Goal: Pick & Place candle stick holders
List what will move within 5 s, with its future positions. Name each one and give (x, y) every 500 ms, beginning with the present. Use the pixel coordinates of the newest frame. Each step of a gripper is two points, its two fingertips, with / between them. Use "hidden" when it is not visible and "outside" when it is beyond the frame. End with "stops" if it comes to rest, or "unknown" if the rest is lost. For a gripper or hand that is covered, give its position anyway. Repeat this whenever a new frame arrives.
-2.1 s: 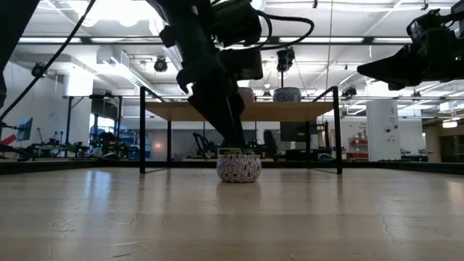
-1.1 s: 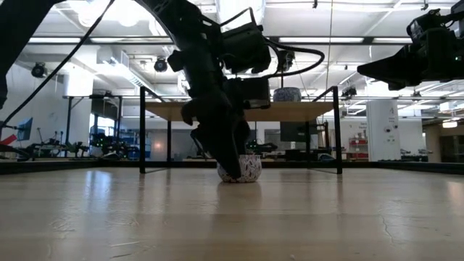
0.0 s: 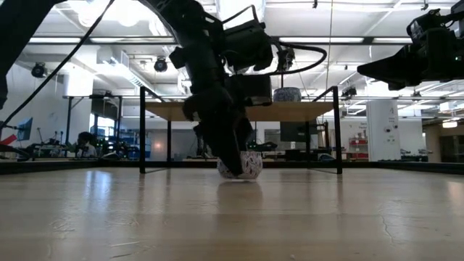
white speckled candle holder: (240, 165) (244, 136) (235, 80) (206, 43) (194, 48) (190, 64) (191, 74) (191, 80) (191, 86) (191, 92) (190, 96)
robot's left gripper: (244, 170)/(235, 171) (247, 145)/(238, 141) (240, 94)/(233, 81) (207, 57)/(210, 39) (189, 62)/(203, 47) (184, 77)/(200, 67) (184, 84)/(200, 76) (183, 87)/(200, 81) (183, 97)/(200, 92) (182, 100)/(199, 95) (187, 103)/(204, 98)

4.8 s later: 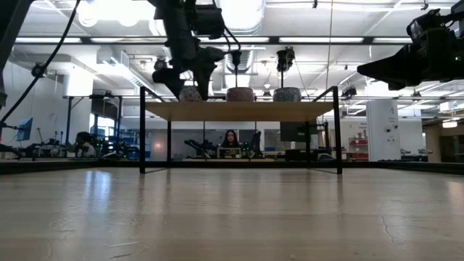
robot's left gripper: (185, 104)/(202, 99) (185, 103)/(202, 99) (181, 104)/(197, 100) (180, 105)/(196, 101) (180, 106)/(198, 100) (176, 102)/(194, 97) (176, 90)/(194, 84) (190, 47)/(206, 29) outside (139, 5)/outside (129, 36)/(109, 15)

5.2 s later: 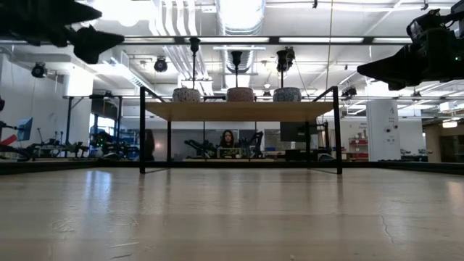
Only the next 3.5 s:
robot's left gripper: (127, 43)/(108, 25) (119, 64)/(104, 51) (116, 73)/(106, 69) stops

